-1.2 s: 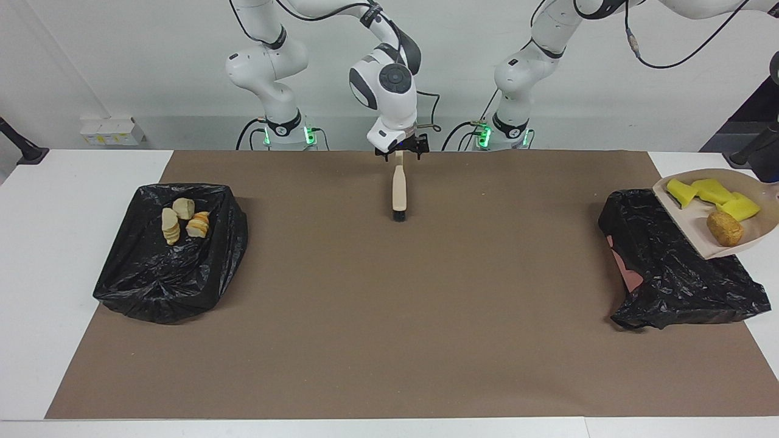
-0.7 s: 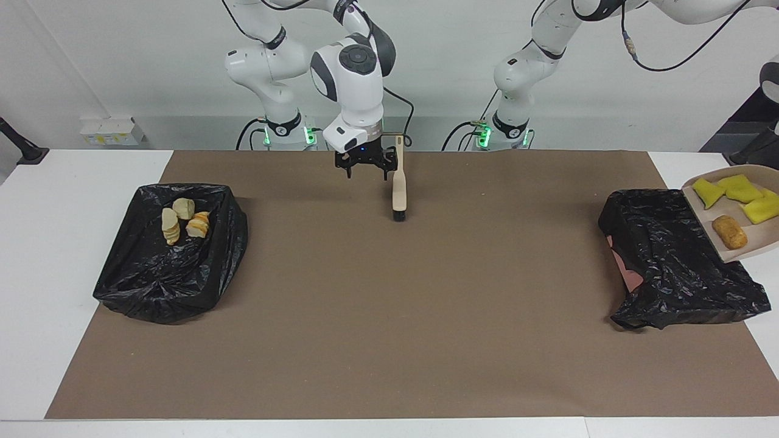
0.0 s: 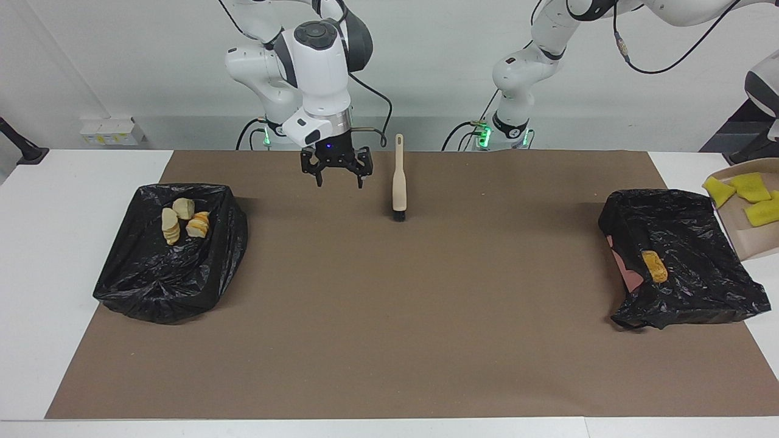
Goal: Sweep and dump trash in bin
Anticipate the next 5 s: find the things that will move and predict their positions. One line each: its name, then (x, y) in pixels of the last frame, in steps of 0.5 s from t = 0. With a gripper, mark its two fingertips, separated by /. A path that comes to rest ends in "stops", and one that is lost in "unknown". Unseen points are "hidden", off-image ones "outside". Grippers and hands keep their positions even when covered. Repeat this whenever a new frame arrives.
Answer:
beige dustpan: (757, 207) (764, 203) (765, 203) (756, 209) (715, 231) (629, 249) (538, 262) (462, 269) (414, 284) (402, 296) (400, 295)
small yellow scrap: (719, 191) (690, 217) (678, 219) (678, 218) (678, 218) hidden (678, 218) stops
medium yellow scrap: (750, 186) (748, 198) (706, 236) (686, 241) (686, 241) hidden (686, 241) stops
large yellow scrap: (766, 211) (764, 224) (725, 267) stops
robot's left gripper: outside outside outside outside outside (674, 196)/(688, 203) (559, 206)/(573, 210) (449, 224)/(461, 224) (408, 234)/(419, 234) (393, 253)/(404, 254) (394, 253)/(405, 254)
robot's right gripper: (322, 184)/(359, 186) (293, 179)/(332, 181) (271, 171)/(311, 173) (237, 175)/(278, 176) (207, 166)/(251, 167) (187, 156)/(229, 160) (171, 156)/(214, 161) (161, 137)/(205, 142) stops

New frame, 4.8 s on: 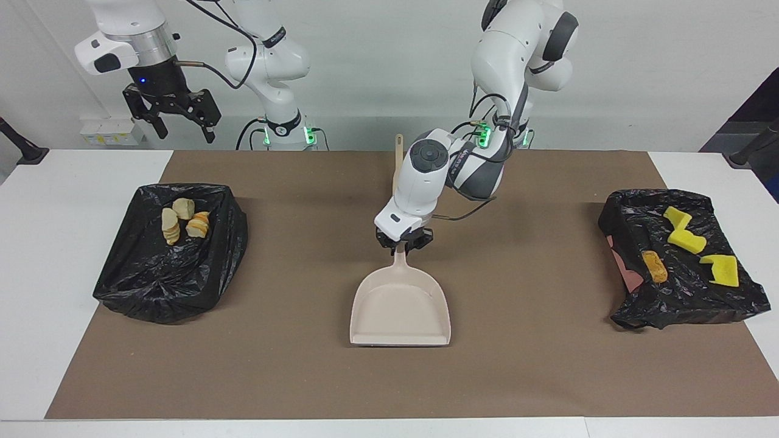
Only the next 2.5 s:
robot's left gripper: (392, 253)/(403, 254) (392, 255)/(415, 255) (441, 247)/(479, 250) (533, 189)/(577, 192) (588, 140)/(634, 143) (599, 142)/(645, 145)

